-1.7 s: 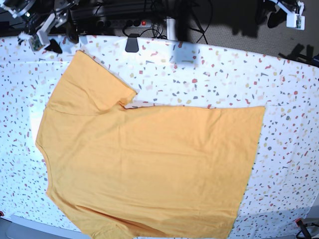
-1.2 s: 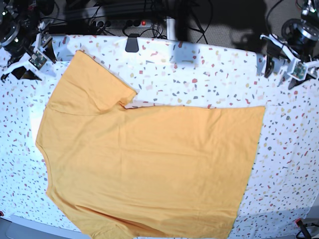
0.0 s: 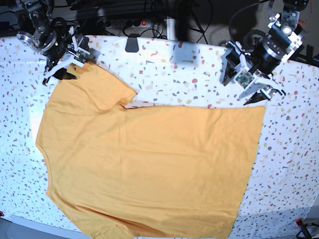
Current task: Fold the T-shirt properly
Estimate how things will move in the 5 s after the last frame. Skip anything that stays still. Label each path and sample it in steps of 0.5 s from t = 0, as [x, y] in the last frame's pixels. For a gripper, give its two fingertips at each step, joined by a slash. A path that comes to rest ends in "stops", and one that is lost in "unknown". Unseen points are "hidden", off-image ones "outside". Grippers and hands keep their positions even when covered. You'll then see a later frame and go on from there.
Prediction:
orange T-shirt: [143, 160] [143, 160] [143, 160] [143, 161] [143, 162] [145, 165] [146, 173] [148, 183] [149, 187] stops
robot's left gripper: [244, 101]/[227, 84] [248, 106]/[231, 89] [254, 117]/[246, 98] [258, 113]/[255, 105] [257, 115]/[257, 114] [254, 130]/[254, 129] [243, 154]/[243, 153] [246, 175]/[246, 175] [250, 176]/[249, 176] [248, 178]/[248, 178] [249, 180]/[249, 179]
robot's right gripper: [87, 56]/[79, 72] [88, 60]/[88, 61] [88, 59]/[88, 60] [87, 59]/[87, 60] [90, 70]/[90, 70] [88, 106]/[88, 107] [95, 159]/[94, 159] [80, 190]/[80, 191] [70, 202]/[69, 202] [62, 207]/[62, 208] [65, 197]/[64, 197]

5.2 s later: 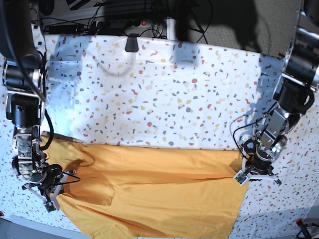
orange T-shirt: [149, 188] [149, 188] [149, 188] [149, 188] [149, 188] [149, 188] [149, 188] [149, 187] [148, 180] [149, 167] [149, 151]
robot's left gripper: [252, 179]/[251, 179] [251, 177]/[251, 177] [252, 176]/[251, 175] [253, 179]/[247, 175] [259, 181]/[245, 177] [229, 180]/[216, 178] [228, 165]/[214, 162] [226, 159]/[214, 156] [224, 151]/[213, 148] [229, 132]/[218, 128] [234, 107]/[222, 103]
robot's right gripper: [65, 193]/[65, 194] [72, 199]/[61, 202] [67, 202]/[53, 206] [68, 202]/[53, 206] [69, 202]/[54, 204] [73, 186]/[60, 185] [80, 154]/[66, 154] [80, 151]/[67, 152] [85, 140]/[72, 143] [89, 122]/[75, 126] [78, 98]/[64, 102]

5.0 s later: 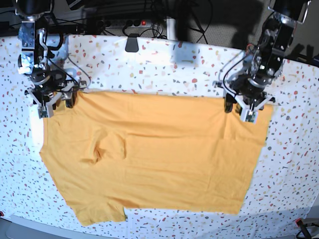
orange T-shirt: [149, 151] [146, 128] [140, 114] [138, 111] [136, 109] stops
robot's left gripper: [234, 107]/[222, 103] [228, 78]/[216, 73] [225, 65]/[213, 60] [225, 65]/[214, 59] [226, 72]/[213, 65] [228, 76]/[216, 69] [228, 76]/[216, 69] [226, 91]/[214, 84] [235, 158]/[221, 151] [241, 215]/[224, 207] outside/[228, 234]
robot's right gripper: [78, 98]/[64, 102] [85, 64]/[71, 70] [62, 54]/[47, 61] [53, 57]/[39, 64] [51, 75]/[37, 82] [50, 66]/[36, 73] [47, 55]/[33, 62] [46, 70]/[32, 76] [47, 118]/[31, 124] [61, 150]/[46, 155] [76, 182]/[60, 185]

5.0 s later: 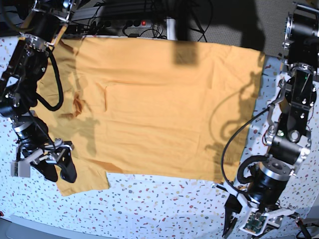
robot's left gripper: outside/[228, 234] [271, 232]/[259, 229] [256, 176]/[247, 177] [254, 160]/[246, 164] [233, 169]/[225, 172] [254, 176]/[244, 179] [238, 163]/[228, 164] [226, 164]/[221, 165] [228, 177]/[227, 177] stops
robot's right gripper: [76, 182]/[60, 185] [111, 179]/[94, 186] [138, 166]/[122, 175] [148, 156]/[133, 166] [149, 153]/[133, 163] [149, 153]/[133, 163] [149, 152]/[133, 162] [149, 152]/[133, 162] [129, 167]/[112, 176] [83, 175]/[69, 176] [49, 147]/[36, 144]

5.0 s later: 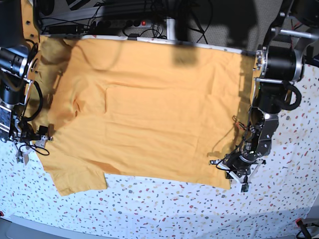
orange T-shirt: [136, 110] [135, 110] [135, 109] [137, 104] [138, 97] [137, 93] stops
robot's left gripper: [227, 176]/[227, 176] [227, 176]/[227, 176] [229, 178]/[229, 178] [243, 164]/[243, 164] [243, 156]/[242, 156] [244, 146]/[244, 146] [253, 142]/[239, 138] [249, 161]/[235, 156] [238, 157]/[225, 154] [233, 150]/[233, 150] [234, 161]/[233, 161]
robot's right gripper: [49, 147]/[36, 144] [44, 136]/[44, 135] [48, 147]/[48, 147] [48, 136]/[48, 137] [40, 122]/[40, 122] [33, 113]/[32, 113] [38, 110]/[27, 113] [44, 129]/[33, 131] [72, 159]/[60, 160] [79, 160]/[68, 161] [72, 174]/[60, 175]

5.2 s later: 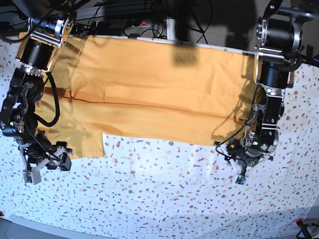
orange T-shirt: [137, 93] [137, 93] [137, 94] [137, 94] [138, 94] [138, 94] [138, 94] [138, 94] [140, 91] [141, 85] [141, 85]
robot's left gripper: [237, 161]/[230, 159] [240, 153]/[228, 150] [233, 148]/[233, 148] [234, 151]/[234, 151] [231, 155]/[231, 155] [231, 154]/[231, 154] [230, 154]/[230, 154] [234, 149]/[233, 149] [238, 164]/[238, 164] [250, 129]/[250, 129] [255, 111]/[255, 111]
robot's right gripper: [72, 173]/[60, 174] [76, 170]/[65, 171] [76, 170]/[64, 171] [76, 171]/[64, 172] [71, 170]/[59, 171] [56, 158]/[46, 157] [57, 144]/[56, 144] [62, 150]/[62, 150] [57, 122]/[56, 123] [52, 87]/[51, 88] [52, 76]/[51, 77]

